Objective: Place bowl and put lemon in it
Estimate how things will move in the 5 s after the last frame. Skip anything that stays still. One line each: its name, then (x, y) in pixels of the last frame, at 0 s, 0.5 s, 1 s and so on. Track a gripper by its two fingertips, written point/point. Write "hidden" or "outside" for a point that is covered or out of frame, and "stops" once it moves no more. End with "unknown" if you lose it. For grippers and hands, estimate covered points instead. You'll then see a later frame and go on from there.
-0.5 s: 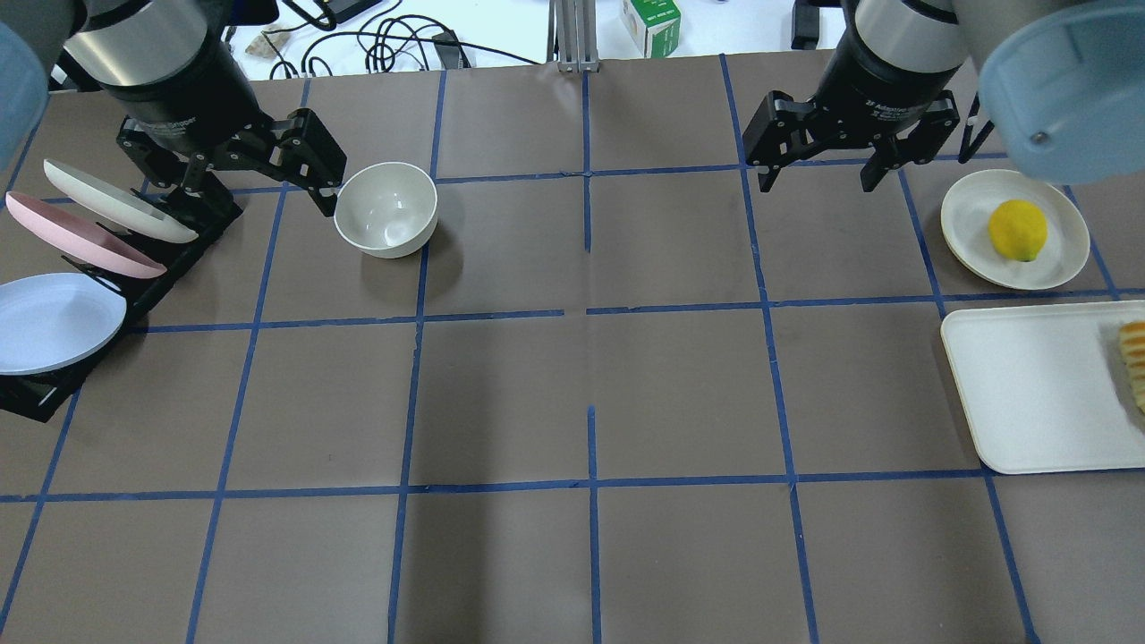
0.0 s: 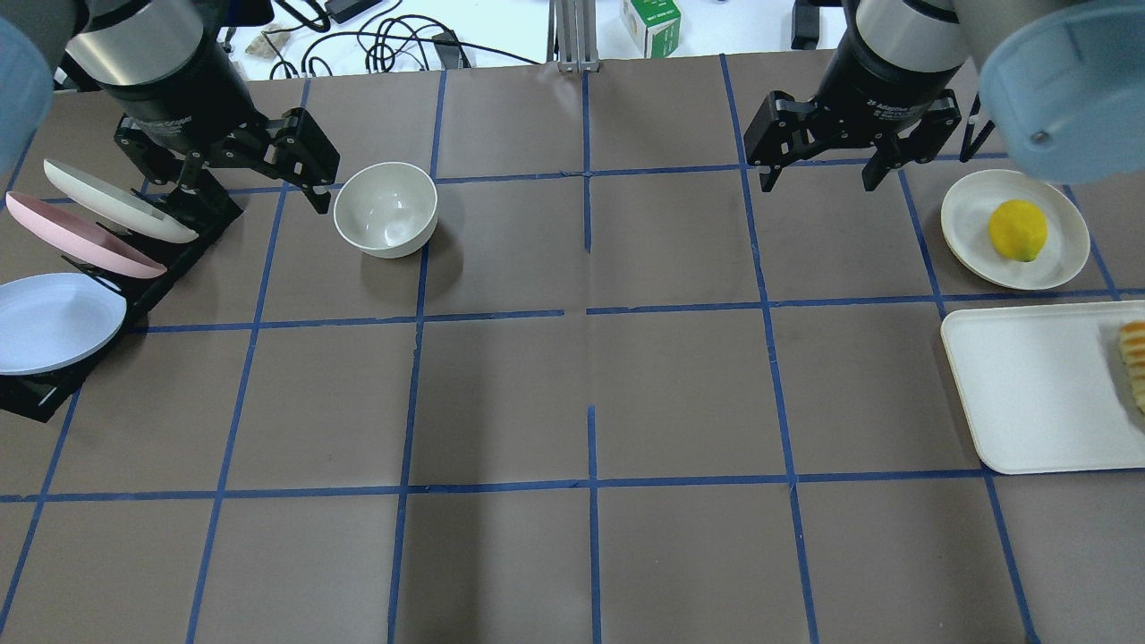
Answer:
white bowl: (386, 209) (386, 209) (386, 209) (387, 209) (406, 205) (443, 199) (558, 242) (592, 265) (596, 277) stops
yellow lemon: (1018, 229) (1018, 229) (1018, 229) (1018, 229) (1018, 229) (1018, 229) (1018, 229) (1025, 217) (1041, 196) (913, 197) (763, 202)
robot's left gripper: (230, 204)/(322, 204) (254, 178)/(323, 177) (309, 210)/(364, 207) (343, 219)/(363, 218) (351, 216)/(351, 216) (390, 214)/(390, 214) (508, 257)/(508, 257) (546, 286)/(546, 286) (529, 286)/(542, 283) (437, 244)/(498, 238) (287, 209)/(372, 208)
robot's right gripper: (766, 185)/(860, 185) (799, 173)/(892, 169) (1013, 162)/(1102, 151) (1096, 186)/outside (1048, 211)/(1115, 202) (1006, 230)/(1067, 226) (991, 236)/(1041, 233) (1003, 218)/(1043, 215) (990, 190)/(1038, 189) (880, 188)/(934, 192) (698, 206)/(750, 210)

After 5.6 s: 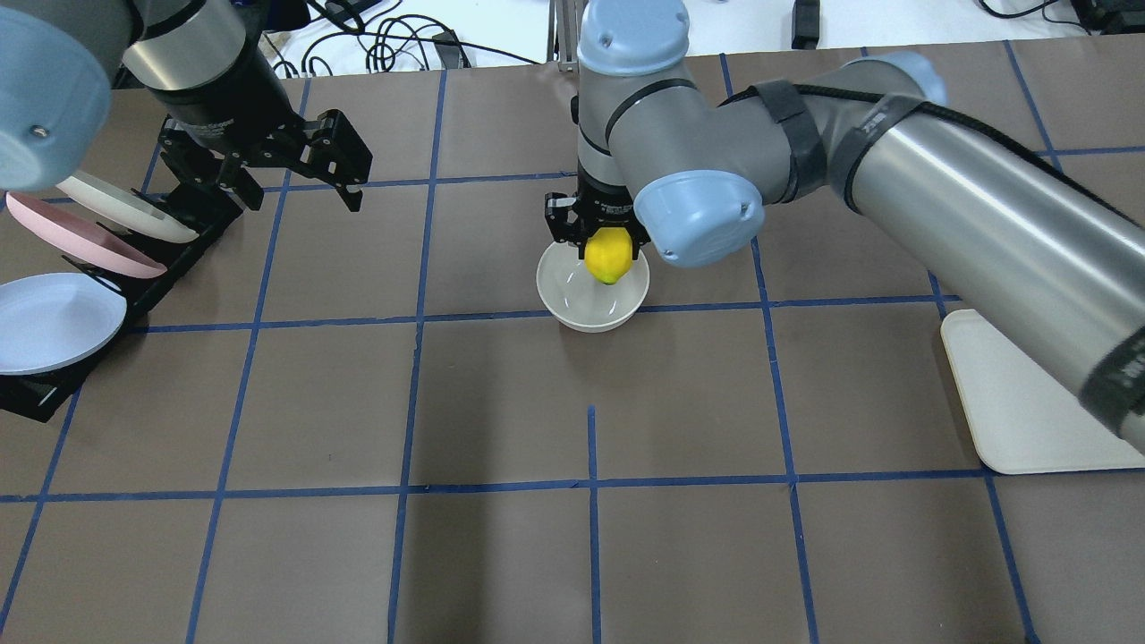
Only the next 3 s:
yellow lemon: (608, 252) (600, 289) stops
robot's right gripper: (586, 254)/(632, 254) (581, 290)/(621, 290) (581, 298)/(621, 298) (564, 280)/(629, 281) (577, 244)/(657, 244) (622, 239)/(717, 237) (765, 212)/(865, 204)

